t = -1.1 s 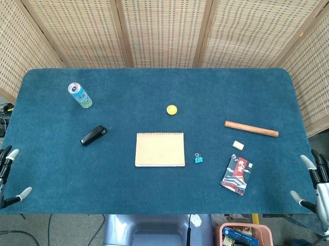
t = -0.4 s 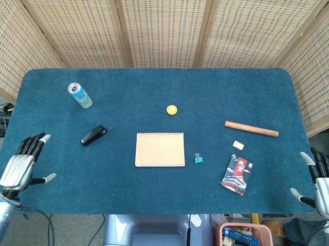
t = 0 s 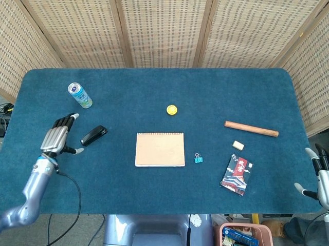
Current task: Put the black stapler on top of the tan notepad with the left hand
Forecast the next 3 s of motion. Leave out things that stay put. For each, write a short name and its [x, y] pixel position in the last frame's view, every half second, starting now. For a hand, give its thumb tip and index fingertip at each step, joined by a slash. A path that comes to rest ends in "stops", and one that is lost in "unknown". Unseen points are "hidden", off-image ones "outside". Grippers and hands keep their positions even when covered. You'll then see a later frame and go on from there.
black stapler: [94, 135] [94, 135] [94, 135] [101, 135] [136, 139] [150, 147] [153, 150]
left robot hand: [83, 149]/[78, 115] [103, 142]/[100, 118] [101, 138]/[96, 126] [106, 136]/[102, 127] [139, 143]/[141, 132] [151, 154]/[161, 134] [138, 153]/[149, 122]
right robot hand: [295, 183]/[306, 149] [299, 182]/[310, 147] [298, 182]/[310, 147] [298, 182]/[310, 147] [301, 181]/[315, 146] [305, 181]/[320, 146] [305, 181]/[320, 147]

